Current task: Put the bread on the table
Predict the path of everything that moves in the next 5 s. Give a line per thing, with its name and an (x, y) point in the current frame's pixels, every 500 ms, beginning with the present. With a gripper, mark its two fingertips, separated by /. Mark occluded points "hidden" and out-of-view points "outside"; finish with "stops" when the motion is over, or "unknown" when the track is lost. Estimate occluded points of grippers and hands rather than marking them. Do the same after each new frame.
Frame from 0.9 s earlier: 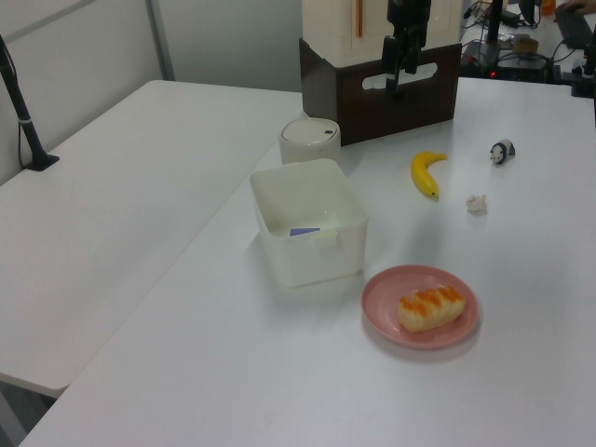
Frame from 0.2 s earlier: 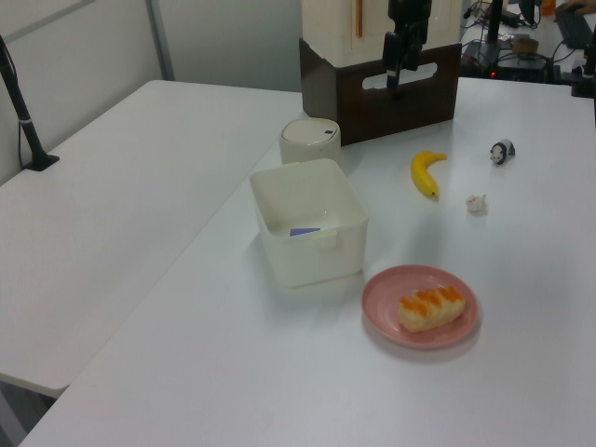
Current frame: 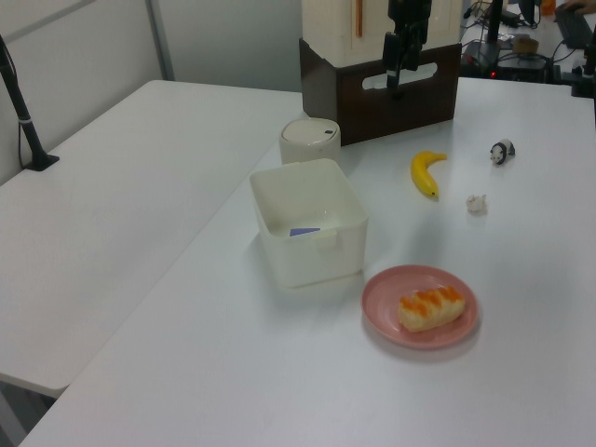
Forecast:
golden bread loaf: (431, 309) (431, 309) (431, 309) (431, 309) (431, 309) (431, 309) (431, 309) (431, 309) (431, 309) (431, 309) (421, 287)
gripper: (412, 71)/(394, 87) (411, 71)/(395, 88) (410, 74)/(394, 92) (408, 76)/(394, 93) (412, 114)/(414, 136) (434, 181)/(452, 211) (435, 239)/(450, 274) (425, 270)/(441, 307) (429, 289)/(447, 325) (430, 297)/(441, 320) (424, 295)/(426, 302)

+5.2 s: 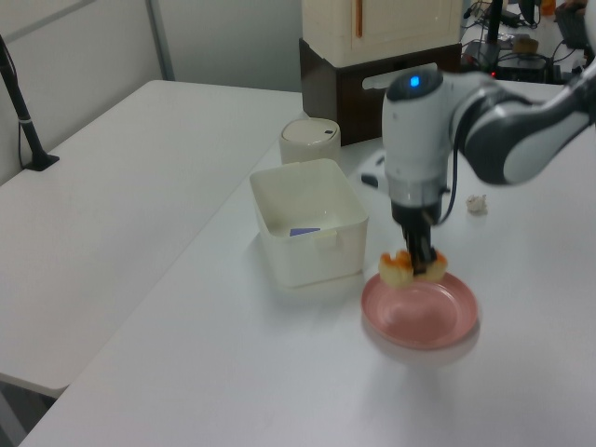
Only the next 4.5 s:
golden bread loaf: (413, 268) (425, 194) (426, 195) (424, 223) stops
gripper: (417, 265)/(419, 271) (430, 193)/(432, 198) (431, 190)/(433, 195) (429, 220)/(432, 225) (416, 201)/(427, 225) (410, 159)/(417, 186) (407, 96)/(404, 116) (404, 65)/(391, 80) (406, 66)/(391, 81) (409, 61)/(394, 75)

